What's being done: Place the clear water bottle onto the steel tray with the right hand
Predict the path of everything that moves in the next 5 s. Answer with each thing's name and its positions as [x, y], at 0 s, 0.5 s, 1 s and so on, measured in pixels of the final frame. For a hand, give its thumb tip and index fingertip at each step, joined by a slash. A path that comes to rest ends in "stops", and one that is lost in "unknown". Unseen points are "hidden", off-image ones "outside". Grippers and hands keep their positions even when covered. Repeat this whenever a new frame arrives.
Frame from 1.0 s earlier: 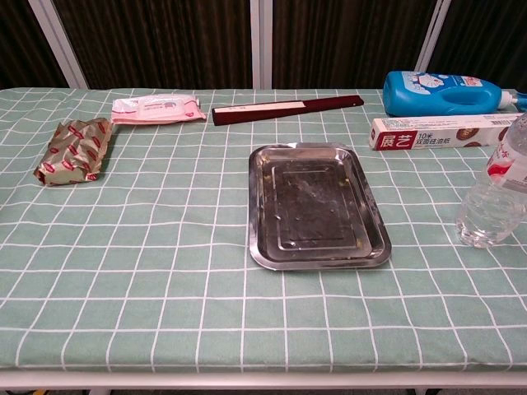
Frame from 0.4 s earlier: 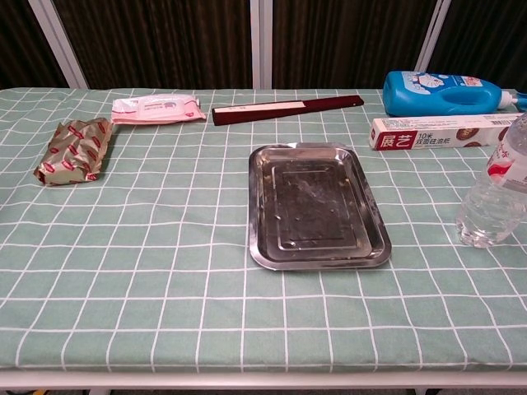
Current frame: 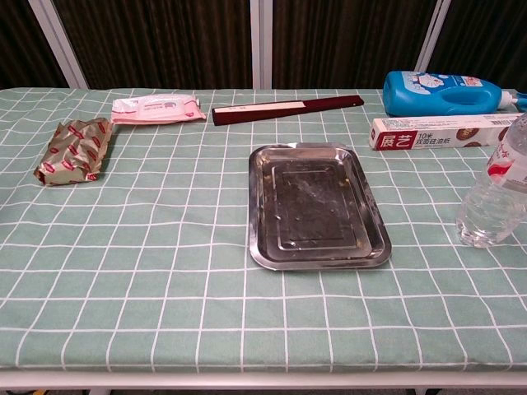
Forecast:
clear water bottle: [509, 174] [509, 174] [509, 174] [509, 174] [506, 171] [505, 170] [499, 146] [475, 110] [447, 94] [429, 85] [419, 57]
right robot hand: outside outside outside outside [502, 190]/[486, 118] [490, 175]/[478, 146] [483, 148]/[474, 120] [454, 112]/[447, 85] [418, 100]/[415, 75] [398, 93]/[397, 66] [390, 54]/[387, 28]

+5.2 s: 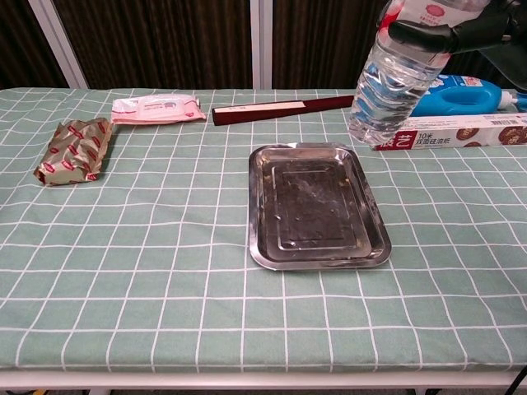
clear water bottle: [417, 41] [440, 90] [405, 75] [343, 77] [366, 76] [387, 91] [350, 120] [334, 132] [328, 137] [332, 136] [334, 135]
right robot hand: [390, 30]/[385, 5] [409, 98]/[407, 68] [376, 80]/[377, 50] [312, 86]/[316, 58] [335, 84]/[338, 57] [356, 100]/[358, 72] [322, 127]/[324, 101] [308, 139]/[311, 111] [304, 158]/[306, 98] [328, 161]/[330, 78] [438, 159]/[422, 62]

